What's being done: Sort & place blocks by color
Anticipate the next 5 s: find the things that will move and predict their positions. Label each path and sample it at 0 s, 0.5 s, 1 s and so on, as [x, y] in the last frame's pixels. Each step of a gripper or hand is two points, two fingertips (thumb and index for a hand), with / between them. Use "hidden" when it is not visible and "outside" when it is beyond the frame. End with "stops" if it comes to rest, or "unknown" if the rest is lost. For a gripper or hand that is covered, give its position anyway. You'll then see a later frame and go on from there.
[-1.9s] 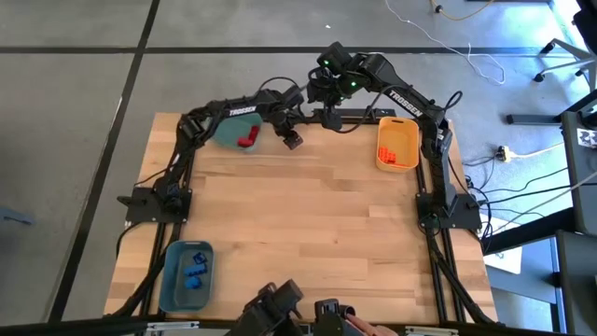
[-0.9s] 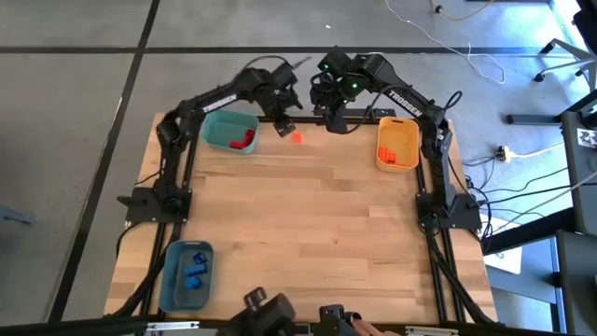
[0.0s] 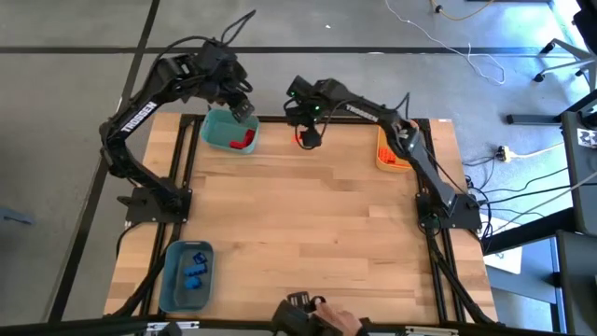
operator's hand: [314, 315]/[318, 301] [311, 307]/[314, 295] [314, 301]/[317, 288] [320, 300]/[323, 288] [325, 304]/[328, 292] [326, 305]/[329, 293] [330, 305]/[333, 293] [332, 306]/[335, 295] [333, 308]/[336, 297] [339, 309]/[343, 298] [345, 309]/[351, 297]
robot's right gripper: [301, 138]/[298, 124] [297, 144]/[295, 131] [298, 142]/[297, 130] [300, 142]/[298, 131] [300, 141]/[298, 131] [301, 139]/[300, 134] [308, 133]/[308, 133] [290, 128]/[290, 128] [297, 140]/[297, 140] [313, 145]/[313, 145] [324, 132]/[324, 131]

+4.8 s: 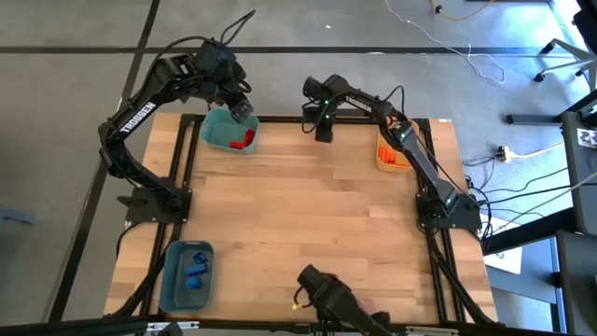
small orange block: hidden hidden [325, 135] [325, 133] [327, 133] [327, 133] [330, 139] [333, 146] stops
operator's hand: [346, 310]/[351, 298] [344, 308]/[350, 295] [342, 307]/[350, 293] outside [336, 326]/[351, 308] [338, 323]/[354, 307] [339, 322]/[354, 306] [339, 321]/[354, 305] [344, 323]/[357, 306] [352, 326]/[362, 307] [365, 325]/[374, 310]
robot's right gripper: [320, 137]/[320, 137] [321, 136]/[322, 132] [324, 128]/[328, 121] [319, 134]/[324, 128] [322, 132]/[328, 127] [323, 134]/[329, 129] [323, 133]/[327, 130] [325, 132]/[325, 132] [330, 134]/[330, 134] [333, 129]/[333, 128] [336, 128]/[339, 123]

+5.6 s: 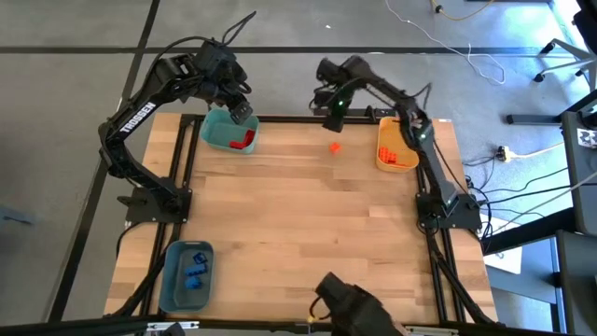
operator's hand: [381, 324]/[388, 315] outside outside outside outside outside outside outside outside [364, 333]/[372, 327] [364, 334]/[372, 329]
robot's left gripper: [242, 95]/[249, 103] [242, 95]/[249, 103] [242, 95]/[249, 103] [242, 95]/[249, 103] [242, 95]/[249, 103] [246, 104]/[250, 114] [245, 109]/[246, 120] stops
robot's right gripper: [330, 131]/[332, 126] [328, 116]/[330, 110] [336, 112]/[341, 105] [337, 135]/[342, 128] [330, 145]/[334, 139] [331, 143]/[336, 137] [331, 144]/[336, 138] [331, 144]/[336, 138] [331, 144]/[336, 139] [330, 148]/[338, 138] [330, 155]/[340, 144]

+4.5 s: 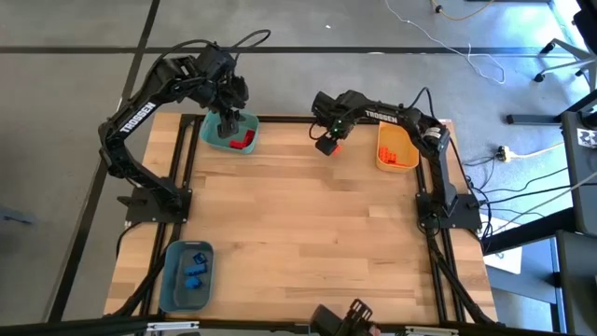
small orange block: [334, 147] [334, 147] [334, 147] [334, 147] [335, 146] [343, 138] [355, 126] [374, 131] [395, 148] stops
robot's right gripper: [330, 148]/[338, 138] [330, 155]/[340, 144] [328, 151]/[336, 141] [330, 154]/[337, 145] [330, 152]/[335, 148] [335, 142]/[340, 136] [352, 131]/[357, 124] [374, 132]/[380, 125] [389, 152]/[396, 148] stops

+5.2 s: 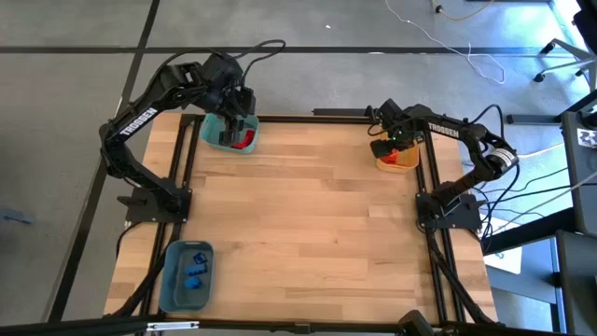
small orange block: [394, 151] [398, 154] [402, 156] stops
robot's left gripper: [254, 115]/[253, 126] [254, 115]/[253, 126] [249, 115]/[248, 127] [205, 117]/[206, 129] [134, 141]/[136, 155] [87, 162]/[89, 177] [77, 181]/[82, 194] [134, 151]/[139, 164] [199, 136]/[204, 147] [226, 143]/[230, 153] [230, 150]/[233, 160]
robot's right gripper: [387, 153]/[398, 149] [393, 155]/[404, 151] [385, 149]/[395, 144] [393, 150]/[396, 138] [445, 173]/[444, 156] [480, 194]/[479, 176] [470, 198]/[472, 182] [427, 186]/[426, 169] [394, 169]/[392, 157] [385, 172]/[384, 160] [381, 181]/[379, 168]

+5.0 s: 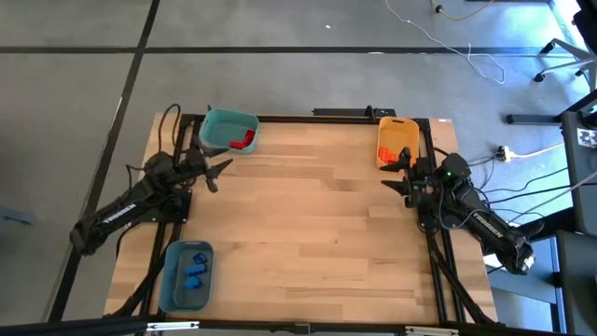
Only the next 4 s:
robot's right gripper: [381, 181]/[379, 168] [382, 187]/[379, 175] [385, 196]/[380, 183] stops

